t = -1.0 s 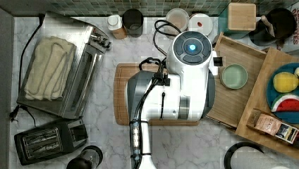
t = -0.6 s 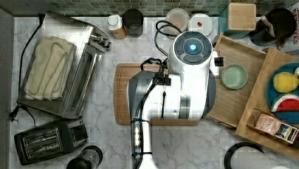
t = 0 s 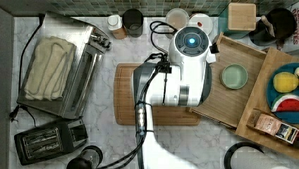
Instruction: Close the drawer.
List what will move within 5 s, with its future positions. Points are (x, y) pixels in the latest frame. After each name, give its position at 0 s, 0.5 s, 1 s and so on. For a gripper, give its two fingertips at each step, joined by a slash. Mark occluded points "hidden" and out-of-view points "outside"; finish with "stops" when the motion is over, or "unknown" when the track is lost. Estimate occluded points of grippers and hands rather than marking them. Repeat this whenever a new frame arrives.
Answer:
wooden drawer with black handle: (229, 82) (229, 82) (229, 82) (229, 82) (229, 82) (229, 82) (232, 83) (238, 85) (247, 89) (258, 93) (266, 96)
small green bowl: (234, 77) (234, 77) (234, 77) (234, 77) (234, 77) (234, 77) (236, 77) (242, 80) (251, 83) hidden hidden
gripper: (180, 70)/(176, 68) (176, 68)/(173, 67) (177, 60)/(174, 59) (182, 58)/(179, 56) (182, 62)/(179, 60) (184, 64)/(180, 63) (192, 68)/(189, 66) (197, 68)/(194, 67) (208, 72)/(205, 70) (228, 77)/(225, 75) (237, 80)/(234, 78)

